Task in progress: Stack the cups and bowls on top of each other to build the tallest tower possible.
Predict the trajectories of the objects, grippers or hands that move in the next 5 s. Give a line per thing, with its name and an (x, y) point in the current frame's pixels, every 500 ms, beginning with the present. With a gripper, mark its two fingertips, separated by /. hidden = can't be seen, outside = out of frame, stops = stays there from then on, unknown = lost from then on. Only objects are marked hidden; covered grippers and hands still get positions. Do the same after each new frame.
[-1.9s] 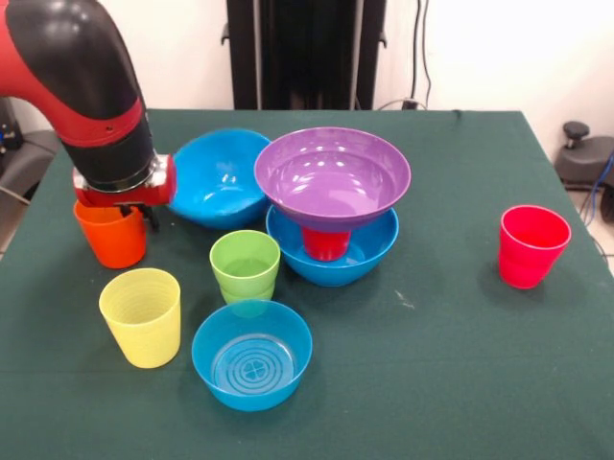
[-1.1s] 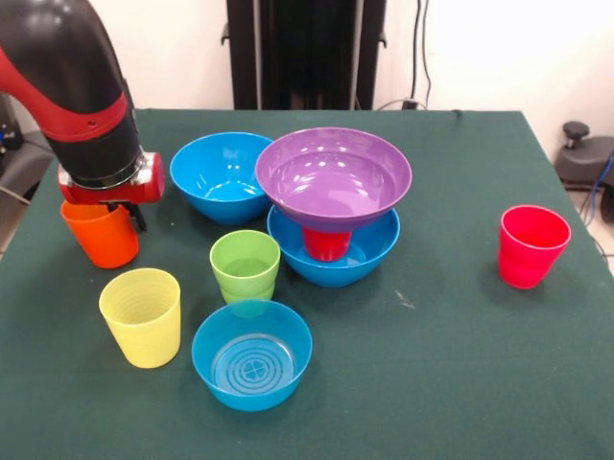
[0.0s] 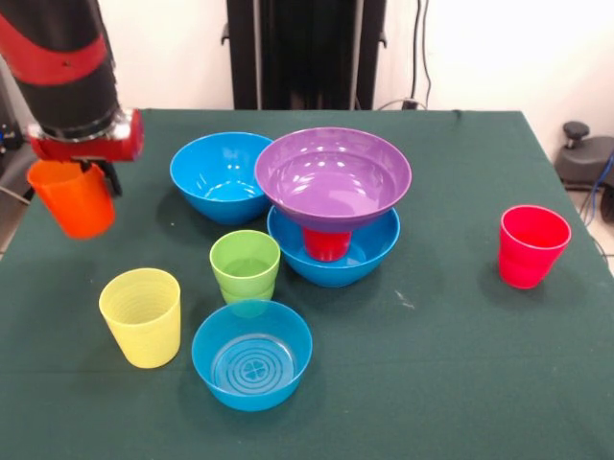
orange cup: (73, 196) (53, 151) (84, 70) (123, 17) (197, 8) (220, 17) (234, 25) (263, 33) (290, 48) (290, 73) (293, 80)
gripper: (114, 197)/(114, 197) (96, 158)/(96, 158) (126, 77)/(126, 77) (165, 14)/(165, 14) outside (265, 23)/(265, 23) (271, 28)/(271, 28) (304, 43)/(304, 43) (328, 59)/(328, 59) (322, 84)/(322, 84) (321, 93)/(321, 93)

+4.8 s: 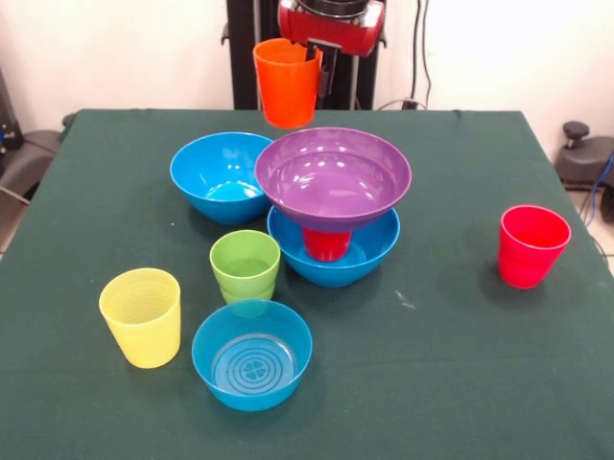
orange cup: (288, 81) (304, 78) (300, 82) (307, 98) (324, 112) (325, 120) (319, 125) (319, 127) (319, 129) (320, 134) (322, 135)
gripper: (318, 94)/(318, 94) (336, 90)/(336, 90) (331, 94)/(331, 94) (336, 115)/(336, 115) (361, 125)/(361, 125) (355, 134)/(355, 134) (349, 138)/(349, 138) (350, 138)/(350, 138) (350, 142)/(350, 142) (350, 147)/(350, 147) (352, 147)/(352, 147)

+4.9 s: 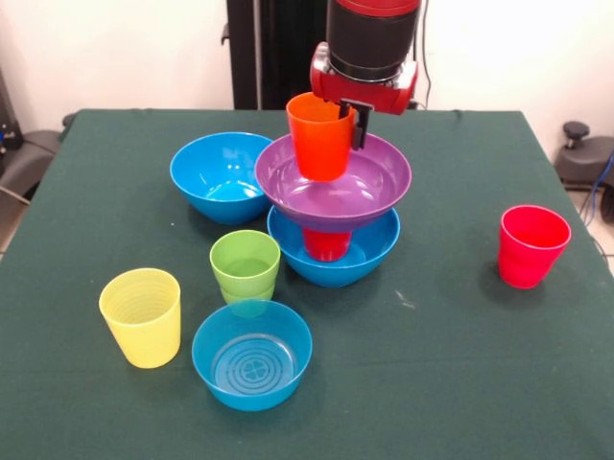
orange cup: (320, 135) (332, 138) (334, 142) (329, 144) (328, 145) (328, 146) (326, 149) (325, 153) (326, 154) (329, 157) (329, 158)
gripper: (351, 147)/(351, 147) (362, 150)/(362, 150) (365, 154)/(365, 154) (360, 157)/(360, 157) (359, 159)/(359, 159) (359, 158)/(359, 158) (356, 162)/(356, 162) (355, 165)/(355, 165) (355, 163)/(355, 163) (372, 160)/(338, 152) (372, 151)/(338, 142)

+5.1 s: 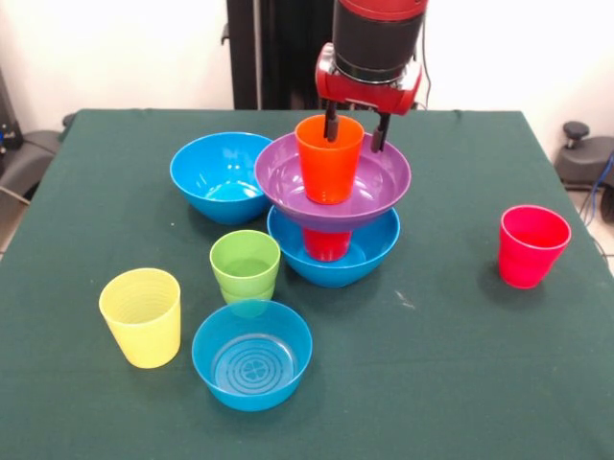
gripper: (372, 151)/(338, 142) (367, 120)/(331, 111) (343, 108)/(305, 97) (274, 158)/(237, 145) (260, 186)/(224, 174) (291, 214)/(253, 202) (293, 240)/(253, 227) (286, 281)/(244, 267) (274, 320)/(234, 305) (272, 329)/(232, 314) (257, 329)/(218, 314)

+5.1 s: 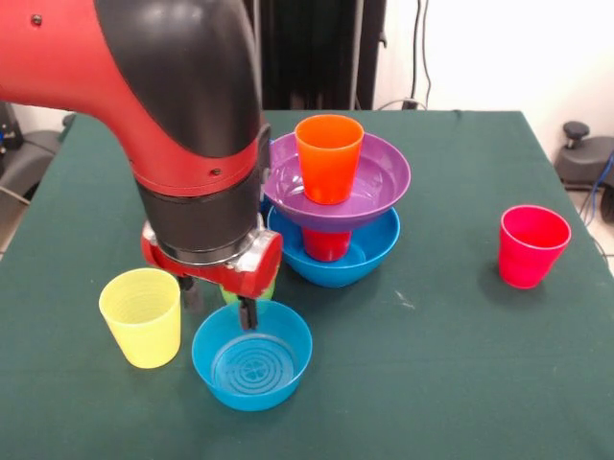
translucent blue bowl: (252, 355) (252, 355) (252, 355) (252, 355) (252, 355) (251, 353) (249, 351) (248, 348) (248, 349) (234, 355) (223, 348)
gripper: (241, 327)/(201, 314) (217, 329)/(177, 318) (238, 340)/(199, 331) (244, 337)/(206, 328) (245, 338)/(208, 329) (244, 341)/(206, 332) (240, 341)/(203, 332) (237, 347)/(199, 338) (237, 347)/(200, 338) (233, 338)/(197, 329) (232, 332)/(197, 323)

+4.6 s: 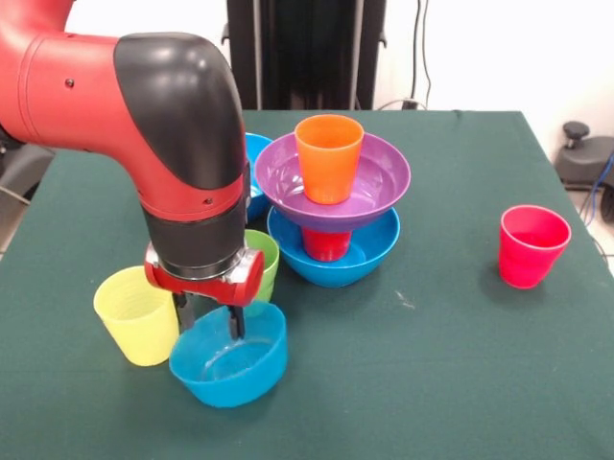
translucent blue bowl: (229, 355) (221, 347) (229, 349) (248, 358) stops
gripper: (233, 337)/(196, 328) (233, 331)/(198, 323) (240, 323)/(206, 315) (232, 313)/(196, 305) (230, 313)/(194, 304) (236, 315)/(200, 307) (240, 316)/(204, 308) (239, 317)/(204, 309) (237, 322)/(202, 314) (232, 331)/(197, 323) (237, 333)/(201, 325)

